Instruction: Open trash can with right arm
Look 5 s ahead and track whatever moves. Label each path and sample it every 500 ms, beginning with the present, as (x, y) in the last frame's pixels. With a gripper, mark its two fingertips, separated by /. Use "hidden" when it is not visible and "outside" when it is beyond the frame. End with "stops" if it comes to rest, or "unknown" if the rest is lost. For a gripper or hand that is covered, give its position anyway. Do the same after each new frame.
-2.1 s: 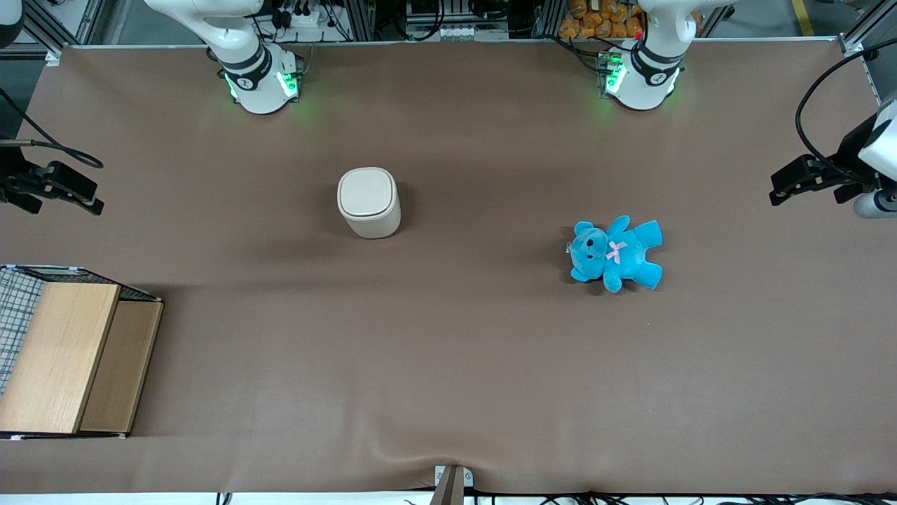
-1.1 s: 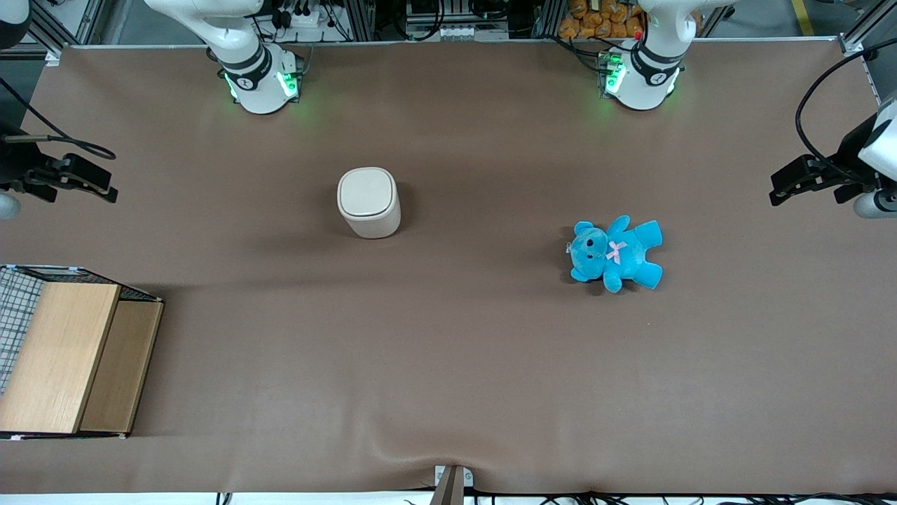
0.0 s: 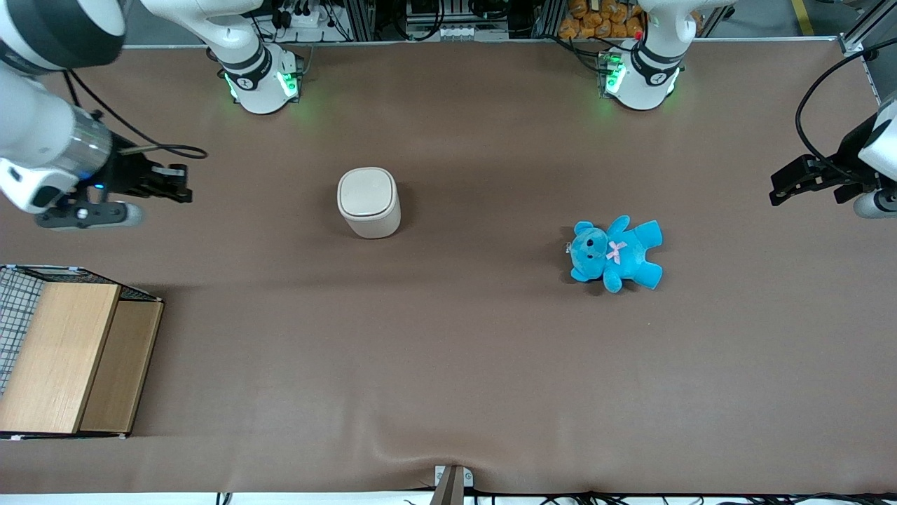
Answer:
gripper: (184, 197)/(192, 196) (235, 199)/(236, 199) (288, 201)/(288, 201) (317, 203)/(318, 203) (335, 200)/(335, 200) (340, 198)/(341, 198) (345, 196)/(345, 196) (346, 194)/(347, 194) (348, 195)/(348, 195) (348, 194)/(348, 194) (349, 186)/(349, 186)

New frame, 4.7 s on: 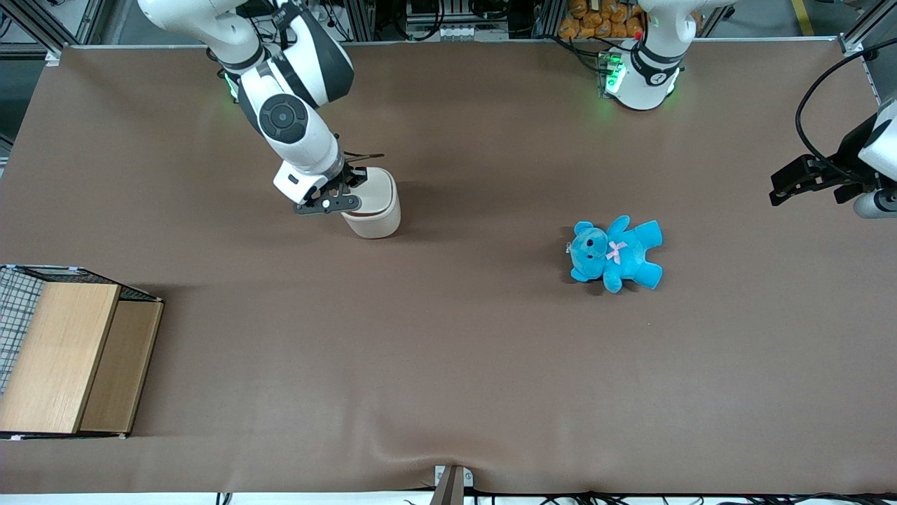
gripper: (346, 189)/(346, 189) (357, 182)/(357, 182) (362, 171)/(376, 170) (330, 180)/(374, 181) (255, 202)/(300, 211) (193, 217)/(234, 232) (137, 226)/(181, 238) (87, 197)/(135, 207) (69, 180)/(120, 190) (57, 184)/(109, 193) (46, 183)/(99, 191)

